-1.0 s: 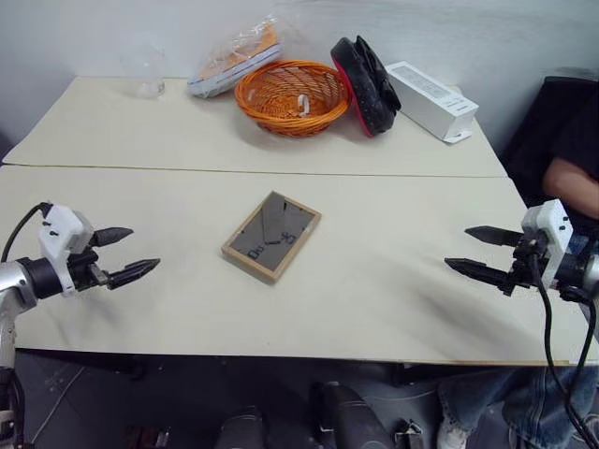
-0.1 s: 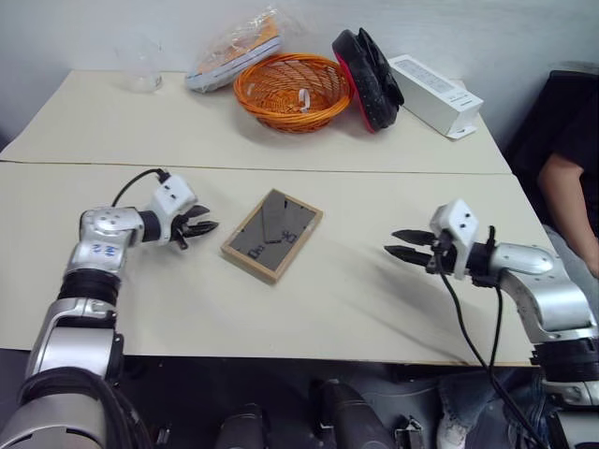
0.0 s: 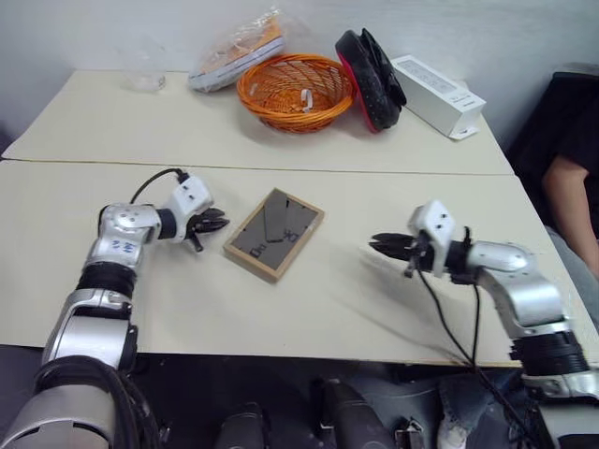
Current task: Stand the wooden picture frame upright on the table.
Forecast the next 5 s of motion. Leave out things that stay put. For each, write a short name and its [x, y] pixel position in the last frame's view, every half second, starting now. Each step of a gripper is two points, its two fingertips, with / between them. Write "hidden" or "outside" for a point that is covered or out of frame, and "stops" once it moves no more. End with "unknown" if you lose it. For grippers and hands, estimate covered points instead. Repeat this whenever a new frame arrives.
wooden picture frame: [272, 236] [306, 251] [306, 251] [320, 240] [322, 230] [324, 226] [315, 218] [313, 219] [322, 217] [317, 215] [312, 212]
left gripper: [226, 213]/[230, 221] [271, 254]/[273, 257] [268, 261]/[280, 258] [299, 263]/[309, 258] [300, 256]/[306, 250] [300, 252]/[306, 246] [289, 249]/[295, 244] [288, 249]/[293, 245] [293, 249]/[299, 244] [289, 247]/[295, 242] [285, 243]/[290, 239]
right gripper: [372, 237]/[368, 243] [348, 240]/[346, 243] [348, 248]/[346, 251] [339, 250]/[337, 254] [343, 251]/[341, 255] [354, 240]/[350, 248] [357, 184]/[340, 218] [373, 172]/[358, 206] [313, 197]/[302, 232] [324, 195]/[306, 230] [398, 183]/[382, 231]

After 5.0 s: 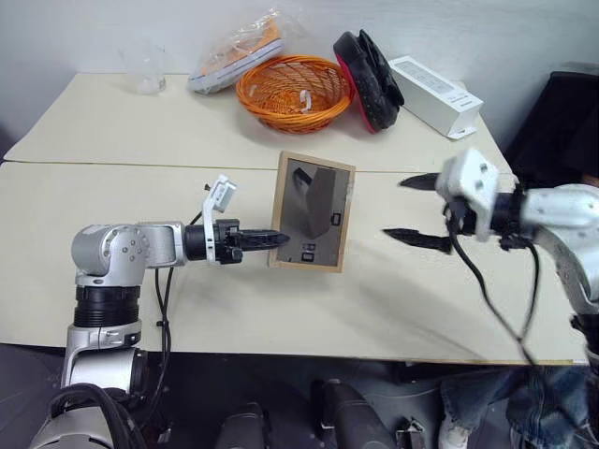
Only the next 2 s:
wooden picture frame: [312, 212] [323, 208] [305, 210] [298, 191] [296, 216]
left gripper: [285, 243]/[290, 239] [291, 239]/[297, 235] [263, 232]/[273, 234] [183, 222]/[216, 252] [196, 218]/[228, 252]
right gripper: [398, 183]/[382, 231] [346, 171]/[344, 198] [324, 193]/[325, 202] [319, 205]/[309, 221] [303, 243]/[297, 251]

